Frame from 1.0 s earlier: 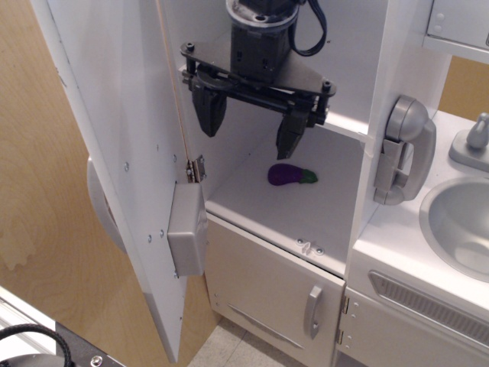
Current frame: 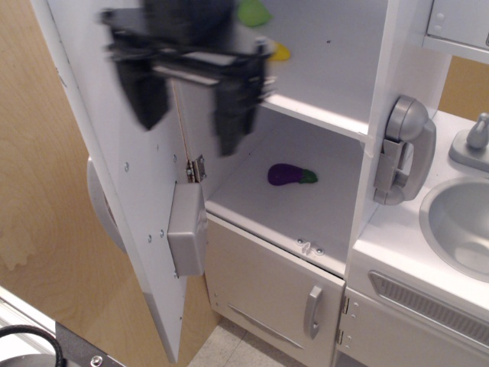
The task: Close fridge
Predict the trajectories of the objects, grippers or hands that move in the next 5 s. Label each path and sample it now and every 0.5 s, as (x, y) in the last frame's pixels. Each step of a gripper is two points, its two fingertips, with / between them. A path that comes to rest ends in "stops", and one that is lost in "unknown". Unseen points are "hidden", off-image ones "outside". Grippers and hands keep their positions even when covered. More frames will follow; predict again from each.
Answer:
white fridge door with dispenser: (134, 145) (134, 145) (134, 145) (139, 146) (163, 151) (204, 152) (253, 139) (268, 130) stops
black robot gripper: (148, 128)/(225, 155) (40, 117)/(103, 150) (18, 120)/(56, 152) (5, 122)/(28, 154) (29, 123)/(74, 154) (82, 124)/(138, 154) (182, 97)/(241, 119) (210, 77)/(270, 95) (237, 50)/(298, 60) (244, 52)/(305, 58) (232, 64)/(293, 70)

